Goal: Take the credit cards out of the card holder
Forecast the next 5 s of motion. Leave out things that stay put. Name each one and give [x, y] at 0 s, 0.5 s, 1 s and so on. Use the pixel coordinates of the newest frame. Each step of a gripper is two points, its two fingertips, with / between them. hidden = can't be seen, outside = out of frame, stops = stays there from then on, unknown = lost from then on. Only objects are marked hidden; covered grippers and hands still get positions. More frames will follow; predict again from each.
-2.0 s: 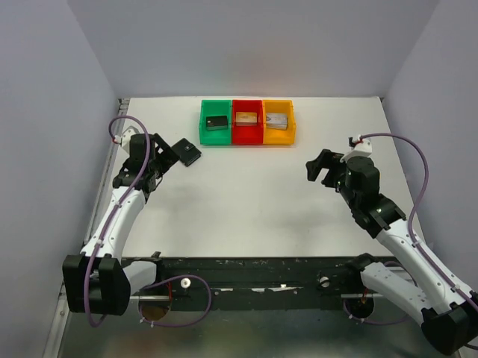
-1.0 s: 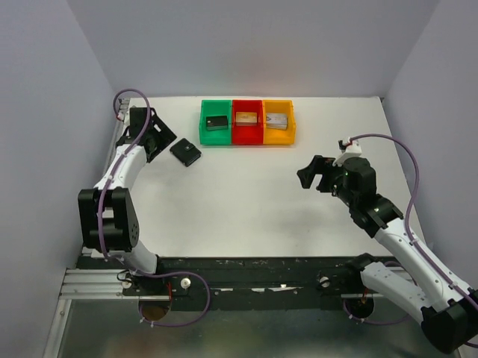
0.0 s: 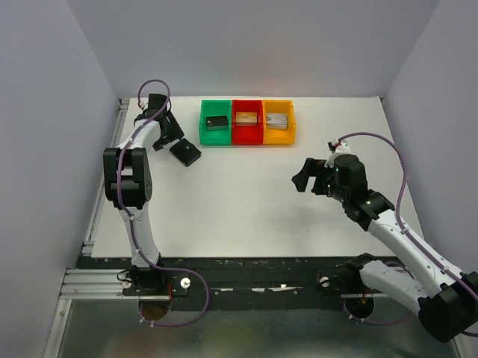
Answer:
black card holder: [185, 152] [186, 153] [193, 154] [203, 171] [225, 185] [238, 190] [238, 190] [238, 190] [242, 190] [245, 192] [245, 192]
robot's left gripper: [163, 147]/[177, 138] [170, 148]/[185, 142] [177, 153]/[188, 150] [186, 165]/[196, 164] [222, 178]/[232, 180] [220, 157]/[238, 159] [219, 189]/[219, 189] [224, 189]/[224, 189] [231, 188]/[231, 188] [233, 189]/[233, 189] [232, 193]/[232, 193]
robot's right gripper: [294, 178]/[316, 178] [292, 179]/[313, 180] [292, 178]/[313, 179] [293, 179]/[314, 179] [290, 187]/[311, 186] [286, 186]/[304, 185] [265, 185]/[275, 186] [251, 186]/[259, 187] [248, 193]/[253, 193] [250, 202]/[255, 203] [249, 203]/[253, 205]

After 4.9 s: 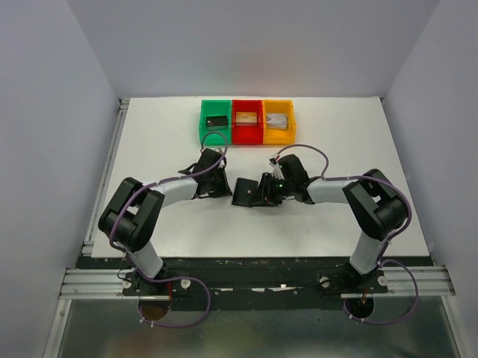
black card holder: [245, 192] [245, 192] [245, 192] [251, 193] [261, 189] [269, 181] [269, 184] [268, 189] [268, 190] [266, 189] [263, 189]
robot's left gripper: [232, 193]/[232, 193] [233, 194]/[233, 194] [233, 194]/[233, 194] [231, 192]/[231, 192] [214, 180]/[229, 175] [235, 178]/[247, 172] [256, 177]/[259, 175] [262, 181]/[263, 177] [267, 178]/[266, 175] [265, 175]/[265, 175] [264, 173]/[263, 176]
robot's right gripper: [249, 203]/[254, 205] [249, 204]/[252, 206] [250, 204]/[250, 204] [252, 203]/[252, 203] [262, 197]/[262, 197] [271, 190]/[271, 190] [272, 195]/[272, 195] [272, 198]/[272, 198] [272, 202]/[272, 202] stops

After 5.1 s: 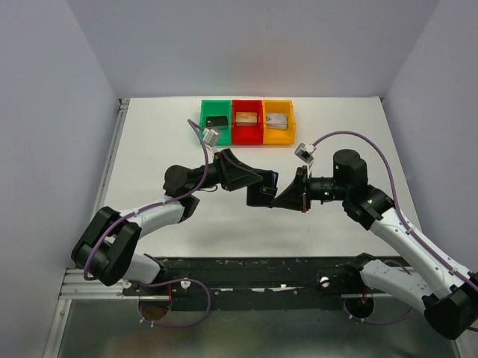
black card holder: [262, 189] [260, 189] [258, 190] [258, 189] [256, 187] [258, 180] [255, 182] stops
robot's left gripper: [264, 173]/[262, 176] [262, 175]/[261, 177] [260, 177]/[259, 179] [259, 177]/[259, 178] [258, 172]/[258, 172] [261, 166]/[261, 166] [254, 167]/[254, 167] stops
robot's right gripper: [272, 202]/[272, 202] [272, 202]/[272, 202] [271, 202]/[271, 202] [271, 204]/[271, 202] [278, 190]/[287, 179] [279, 182]/[296, 172] [272, 179]/[288, 171] [256, 185]/[273, 176] [252, 182]/[265, 175] [255, 181]/[262, 177] [256, 180]/[256, 180]

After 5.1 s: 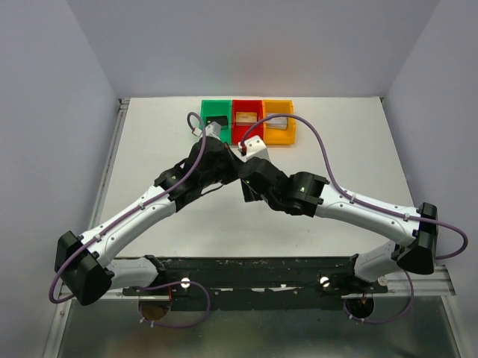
robot's right gripper: [256, 180]/[256, 180] [257, 180]/[257, 180] [268, 180]/[268, 180] [270, 181]/[289, 171] [264, 185]/[276, 177] [269, 182]/[279, 175] [266, 184]/[278, 175] [263, 186]/[274, 176] [261, 186]/[270, 177] [253, 188]/[257, 183] [258, 188]/[259, 187]

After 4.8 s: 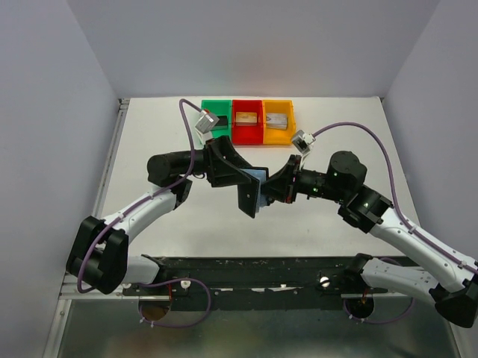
black card holder: [254, 191] [265, 186] [272, 183] [270, 183] [269, 184] [267, 186] [262, 189] [256, 192] [252, 195] [254, 199] [255, 202]
robot's left gripper: [257, 170]/[250, 177] [237, 149]/[241, 158] [251, 167]/[252, 174] [262, 176]/[267, 187] [258, 181]/[264, 186] [259, 182]/[259, 182] [250, 177]/[250, 177] [237, 187]/[237, 187] [250, 193]/[250, 193] [248, 197]/[248, 197] [248, 198]/[248, 198]
robot's right gripper: [256, 187]/[256, 186] [268, 186]/[269, 185] [279, 180]/[281, 180] [281, 182]/[283, 181] [282, 184]/[283, 184] [280, 185]/[281, 185] [280, 184]/[295, 179] [276, 196]/[283, 193] [260, 197]/[261, 197] [255, 205]/[255, 205] [250, 206]/[250, 206]

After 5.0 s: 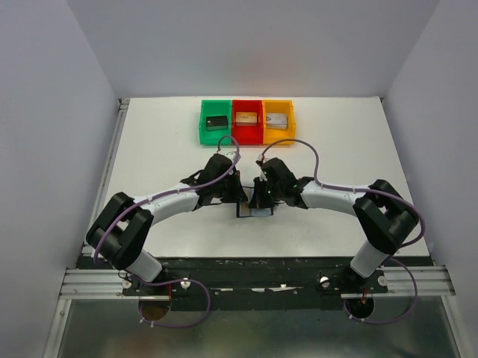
robot's left gripper: [248, 198]/[248, 198] [244, 198]/[244, 198] [243, 197]/[243, 197] [233, 198]/[244, 198] [228, 198]/[240, 197] [220, 186]/[233, 185] [230, 199]/[230, 199] [232, 197]/[232, 197] [232, 200]/[232, 200] stops
robot's right gripper: [250, 206]/[250, 206] [256, 204]/[256, 204] [259, 204]/[259, 204] [259, 204]/[259, 204] [260, 205]/[265, 205] [260, 198]/[265, 198] [246, 196]/[249, 195] [244, 201]/[246, 201] [245, 203]/[247, 203] stops

